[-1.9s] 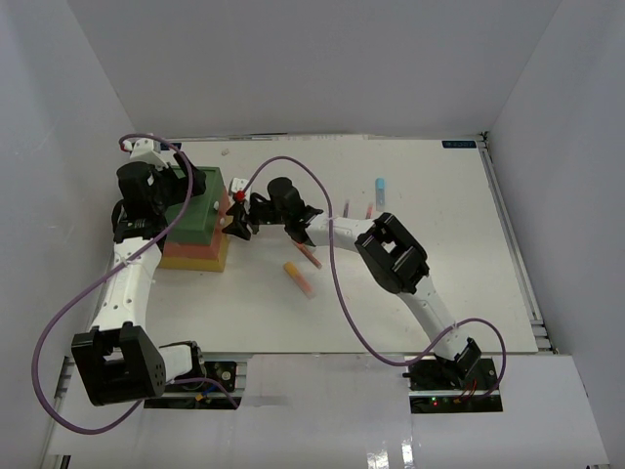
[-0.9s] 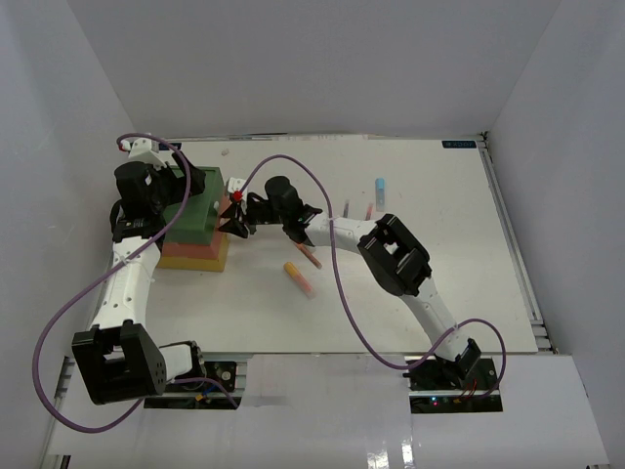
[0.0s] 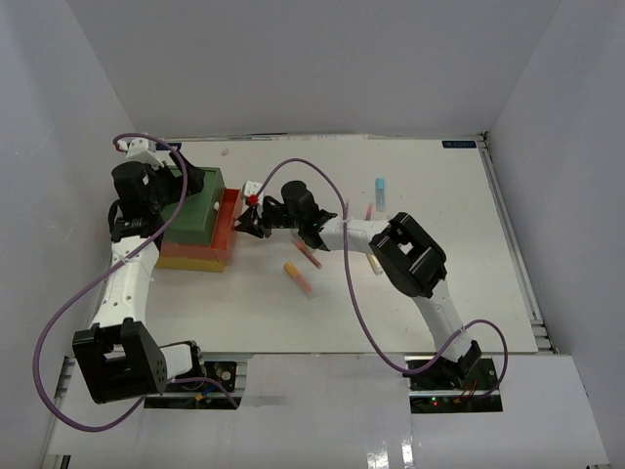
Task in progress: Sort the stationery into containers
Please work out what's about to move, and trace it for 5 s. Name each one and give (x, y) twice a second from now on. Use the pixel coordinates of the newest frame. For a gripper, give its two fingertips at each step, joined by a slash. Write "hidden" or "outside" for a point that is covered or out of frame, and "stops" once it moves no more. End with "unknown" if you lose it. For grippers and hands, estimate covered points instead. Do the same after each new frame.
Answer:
red drawer: (209, 226) (229, 227) (234, 227) stops
thin orange pen: (307, 253) (307, 253) (307, 253) (307, 253) (300, 256) (291, 261) (291, 261) (291, 261) (292, 260) (291, 249) (270, 215)
robot's right gripper: (236, 226)/(237, 220) (256, 229)/(257, 223) (267, 237)/(274, 217) (299, 241)/(312, 227) (316, 259)/(327, 251) (314, 263)/(323, 256) (295, 252)/(303, 245) (291, 258)/(297, 252) (291, 262)/(297, 255) (299, 255)/(301, 253) (262, 206)/(264, 205)

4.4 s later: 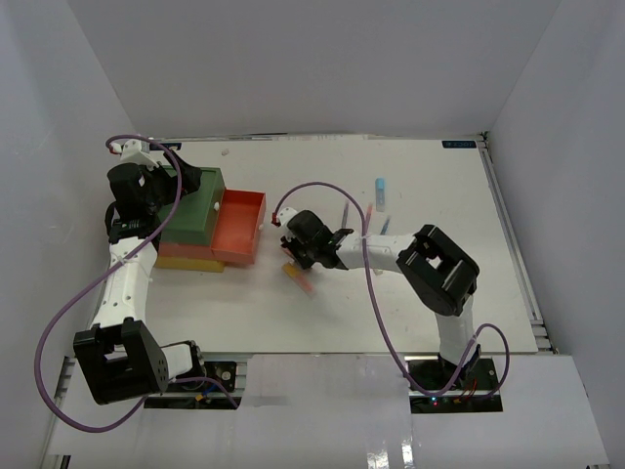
thin orange pen: (294, 259) (280, 216) (236, 211) hidden (228, 232) (246, 229) hidden hidden hidden hidden hidden
thin purple pen: (344, 217) hidden (344, 217) (344, 217) (344, 217) (344, 217) (331, 207) (300, 200) (259, 220) (242, 231) (251, 232)
robot's right gripper: (296, 258)/(298, 256) (279, 220)/(281, 219) (232, 210)/(238, 210) (263, 200)/(279, 197) (339, 201)/(355, 201) (344, 215)/(352, 215) (343, 212)/(344, 212) (284, 185)/(285, 184) (238, 199)/(248, 198) (335, 180)/(346, 180) (364, 216)/(373, 216)

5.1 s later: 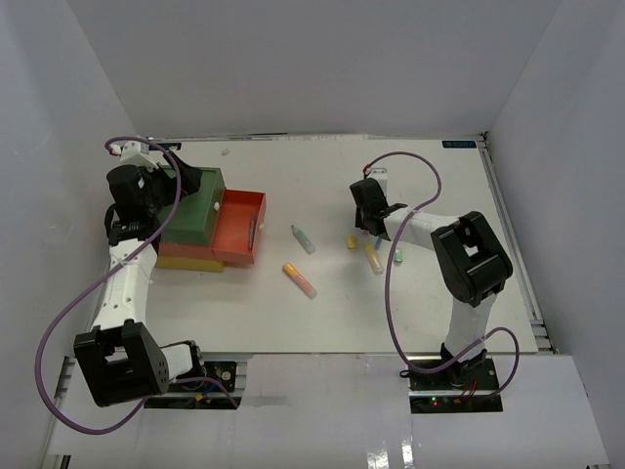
thin pink pen: hidden hidden (306, 195) (244, 202) (244, 212) (244, 221) (245, 227) stops
thin blue pen: (383, 233) (383, 233) hidden (383, 233) (383, 233) (383, 233) (375, 225) (353, 202) hidden hidden hidden
robot's right gripper: (364, 218)/(372, 218) (368, 218)/(369, 218) (306, 197)/(308, 197) (240, 203)/(247, 203) (309, 200)/(323, 200) (379, 221)/(391, 223) (385, 231)/(388, 232) (376, 210)/(377, 210) (260, 193)/(263, 193) (237, 211)/(249, 207) (287, 219)/(297, 206)

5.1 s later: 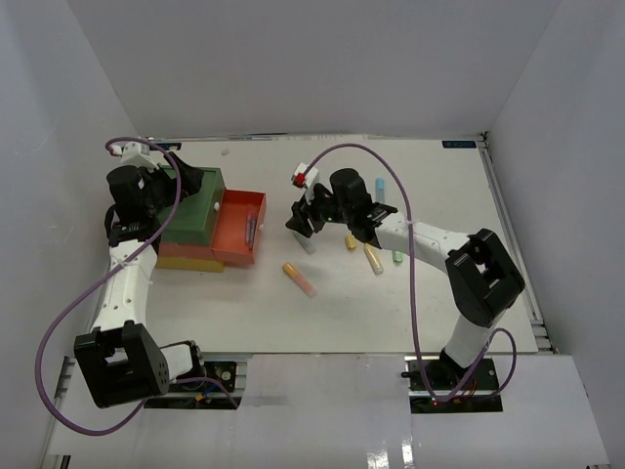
red drawer: (235, 228) (230, 227) (220, 227) (205, 226) (195, 225) stops
thin purple pen: (252, 233) (247, 233) (238, 233) hidden hidden hidden hidden hidden hidden hidden hidden
thin pink pen: (248, 227) (243, 227) (234, 227) hidden hidden hidden hidden hidden hidden hidden hidden
robot's left gripper: (176, 182)/(202, 172) (177, 182)/(202, 172) (181, 182)/(206, 172) (187, 181)/(212, 172) (188, 181)/(212, 172) (188, 181)/(213, 172) (179, 180)/(206, 170) (144, 179)/(175, 165) (142, 186)/(172, 172) (145, 185)/(175, 171) (149, 184)/(179, 170)
robot's right gripper: (285, 225)/(293, 211) (266, 230)/(271, 216) (243, 233)/(246, 218) (219, 225)/(221, 210) (220, 232)/(223, 217) (230, 236)/(234, 221) (230, 241)/(234, 227) (222, 236)/(226, 221) (223, 241)/(227, 229) stops

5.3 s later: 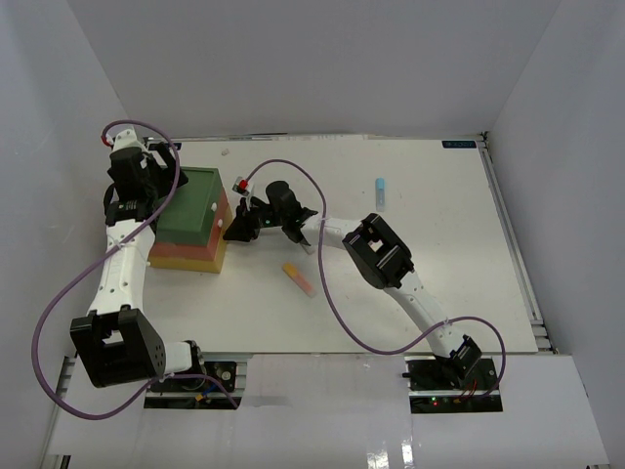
yellow drawer: (200, 238) (215, 239) (231, 239) (240, 239) stops
orange highlighter: (300, 279) (300, 279) (300, 279) (300, 279) (300, 279) (300, 279) (300, 279) (300, 279) (298, 278) (285, 257) (251, 221)
robot's left gripper: (151, 184)/(180, 170) (152, 183)/(180, 168) (152, 181)/(181, 167) (156, 179)/(184, 166) (164, 190)/(192, 174) (237, 211)/(264, 196) (287, 255)/(316, 243) (280, 277)/(300, 267) (287, 280)/(297, 276) (288, 243)/(296, 242) (248, 210)/(256, 210)
robot's right gripper: (223, 237)/(225, 234) (242, 237)/(243, 234) (263, 238)/(265, 235) (271, 236)/(280, 223) (323, 216)/(348, 199) (385, 237)/(417, 230) (395, 246)/(428, 241) (391, 249)/(423, 243) (388, 251)/(420, 244) (387, 251)/(419, 244) (381, 255)/(412, 247)

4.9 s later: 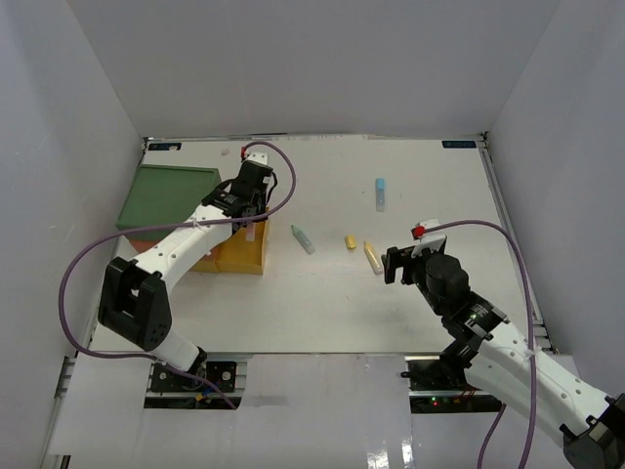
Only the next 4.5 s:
orange highlighter: (251, 220) (249, 228) (247, 235) (246, 239) (246, 239) (246, 239) (248, 239) (251, 238) stops
blue highlighter: (380, 194) hidden hidden hidden (379, 194) (322, 200) (259, 227) hidden hidden hidden
robot's left gripper: (249, 210)/(256, 210) (242, 210)/(263, 213) (253, 160)/(285, 163) (202, 160)/(235, 156) (192, 177)/(225, 170) (197, 185)/(229, 179) (200, 188)/(232, 183) (204, 196)/(235, 191) (223, 204)/(251, 197) (245, 211)/(271, 204)
robot's right gripper: (383, 256)/(413, 247) (378, 232)/(410, 228) (376, 188)/(405, 188) (366, 194)/(392, 193) (375, 198)/(381, 198) (324, 195)/(331, 195) (253, 220)/(260, 220) (250, 219)/(270, 217) (349, 224)/(373, 219) (370, 257)/(390, 252)

